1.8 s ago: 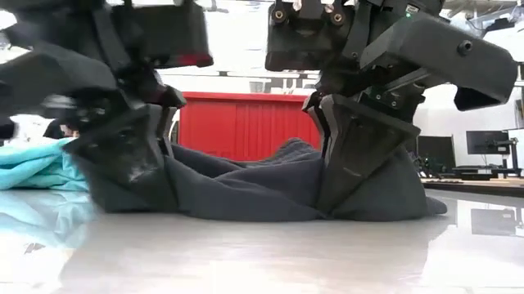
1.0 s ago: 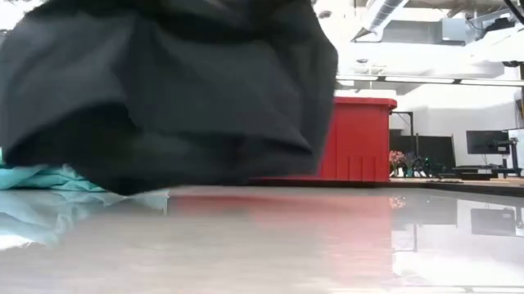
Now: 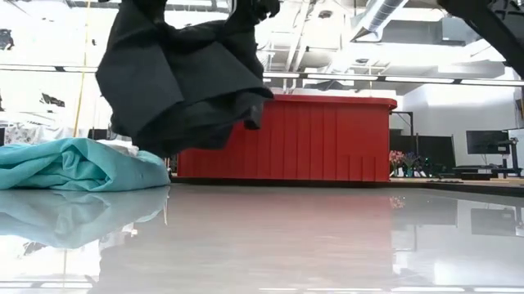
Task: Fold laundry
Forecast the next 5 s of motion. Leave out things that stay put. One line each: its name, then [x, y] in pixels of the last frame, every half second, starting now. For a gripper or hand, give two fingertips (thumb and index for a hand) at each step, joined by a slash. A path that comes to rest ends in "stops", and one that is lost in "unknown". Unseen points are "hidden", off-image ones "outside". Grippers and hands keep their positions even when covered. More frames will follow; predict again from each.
dark grey garment: [180, 82] [174, 94] [147, 88] [149, 109] [139, 115] [129, 121] [109, 121] [90, 135] [81, 146] [75, 153] [75, 153]
turquoise garment: [75, 167] [75, 167] [75, 167] [75, 167] [75, 167] [75, 167] [72, 168] [60, 171] [53, 173] [49, 174] [49, 174]
robot's left gripper: [155, 43]/[156, 43] [150, 59]/[151, 60] [136, 50]/[136, 51] [128, 77]/[128, 78] [131, 68]/[131, 69] [107, 97]/[107, 97] [84, 95]/[85, 96] [54, 124]/[54, 125] [60, 113]/[58, 112] [66, 84]/[62, 49] [53, 74]/[76, 46]
robot's right gripper: [220, 33]/[219, 33] [203, 33]/[203, 33] [180, 48]/[181, 48] [184, 61]/[185, 61] [179, 51]/[180, 51] [157, 78]/[158, 77] [126, 61]/[127, 61] [104, 50]/[104, 56] [156, 47]/[154, 58] [175, 47]/[172, 63] [195, 88]/[202, 101]

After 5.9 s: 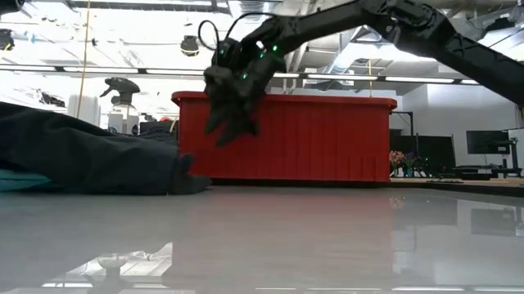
dark grey garment: [75, 153] [75, 153] [75, 153] [75, 153] [75, 153] [75, 154] [75, 157] [75, 160] [78, 151] [86, 128] [96, 110]
turquoise garment: [49, 174] [49, 174] [49, 174] [49, 174] [49, 174] [49, 174] [49, 175] [49, 177] [52, 176] [61, 174] [68, 172]
robot's left gripper: outside outside outside outside/[13, 107] [14, 70]/outside [49, 116]/outside [80, 142]/[27, 157] [61, 166]/[15, 194] [51, 155]/[50, 155] [87, 75]/[87, 75] [122, 71]/[122, 71]
robot's right gripper: [204, 131]/[215, 144] [200, 127]/[211, 140] [197, 126]/[208, 140] [197, 126]/[207, 140] [199, 127]/[204, 138] [198, 126]/[205, 138] [197, 126]/[203, 138] [198, 127]/[204, 140] [209, 127]/[215, 142] [227, 89]/[231, 105] [243, 78]/[247, 95]

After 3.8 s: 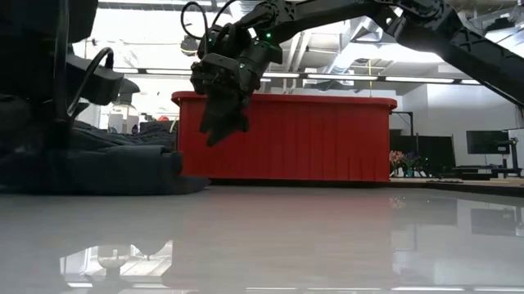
dark grey garment: [75, 160] [83, 137] [90, 115] [107, 108] [114, 111] [102, 124] [90, 137] [78, 137] stops
turquoise garment: [49, 177] [57, 175] [65, 173] [72, 172] [75, 171] [74, 171] [73, 171] [62, 174] stops
robot's left gripper: [58, 156]/[43, 167] [81, 106]/[81, 106] [114, 68]/[114, 68] [123, 67]/[123, 67] [137, 50]/[137, 50] [142, 65]/[142, 65] [100, 112]/[100, 112] [75, 103]/[75, 103] [123, 24]/[123, 23] [120, 72]/[120, 72] [113, 97]/[113, 97]
robot's right gripper: [201, 129]/[208, 142] [221, 105]/[226, 120] [234, 74]/[238, 91] [248, 81]/[251, 98] [248, 81]/[252, 98] [253, 78]/[258, 96] [257, 69]/[259, 90] [250, 73]/[251, 92] [247, 80]/[249, 97] [175, 12]/[173, 27] [145, 63]/[145, 63]

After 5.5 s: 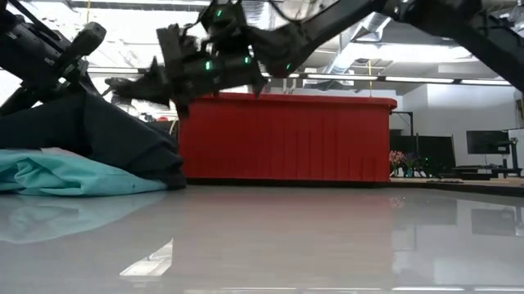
dark grey garment: [78, 137] [78, 154] stops
human hand: outside outside outside outside outside outside outside outside [212, 37]/[192, 45] [218, 100]/[178, 108] outside
robot's left gripper: [113, 109]/[113, 109] [106, 120]/[106, 120] [101, 132]/[101, 132] [127, 35]/[127, 35] outside outside [283, 63]/[290, 60] [291, 121]/[297, 119] [281, 143]/[287, 144] [276, 163]/[279, 165] [280, 109]/[280, 109]
robot's right gripper: [117, 91]/[117, 92] [120, 153]/[120, 153] [127, 120]/[128, 122] [201, 22]/[201, 24] [271, 30]/[272, 35] [312, 69]/[313, 73] [330, 47]/[333, 51] [332, 45]/[336, 51] [332, 45]/[336, 51] [331, 45]/[336, 51] [341, 54]/[348, 58]

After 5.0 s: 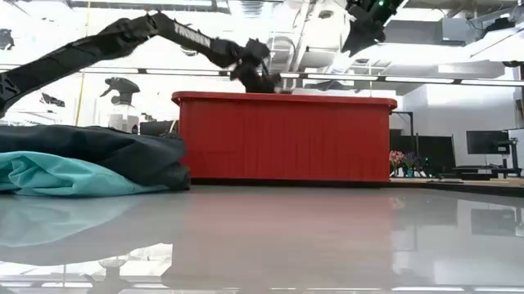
white lace-trimmed garment: hidden hidden hidden [210, 118] [244, 111] [247, 102] [230, 104] [248, 103] [254, 104] [263, 115] [279, 132]
robot's left gripper: [280, 109]/[280, 109] outside outside outside outside outside outside outside outside outside [255, 63]/[262, 58]
robot's right gripper: [341, 54]/[348, 58] [352, 59]/[360, 61] [352, 57]/[360, 62] outside/[366, 12] outside/[343, 7] outside outside outside outside outside [310, 4]/[310, 4]

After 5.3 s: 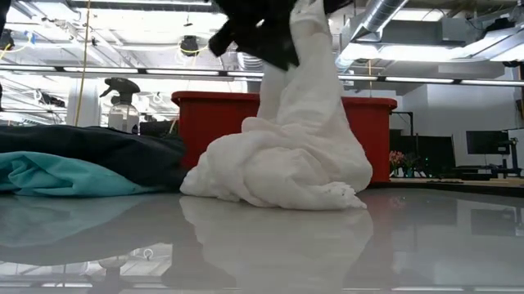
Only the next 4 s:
white lace-trimmed garment: [288, 143] [288, 144] [288, 145] [288, 145] [288, 143] [285, 126] [281, 97] [290, 89] [273, 91]
robot's left gripper: [293, 64]/[301, 62] [341, 61]/[355, 62] [322, 70]/[344, 74] [335, 93]/[355, 106] [314, 96]/[327, 108] [268, 49]/[268, 49] outside outside outside
robot's right gripper: [316, 19]/[316, 19] [321, 28]/[321, 28] [320, 26]/[320, 26] [319, 26]/[319, 26] [320, 29]/[321, 29] [330, 39]/[330, 39] [349, 6]/[350, 6] outside outside

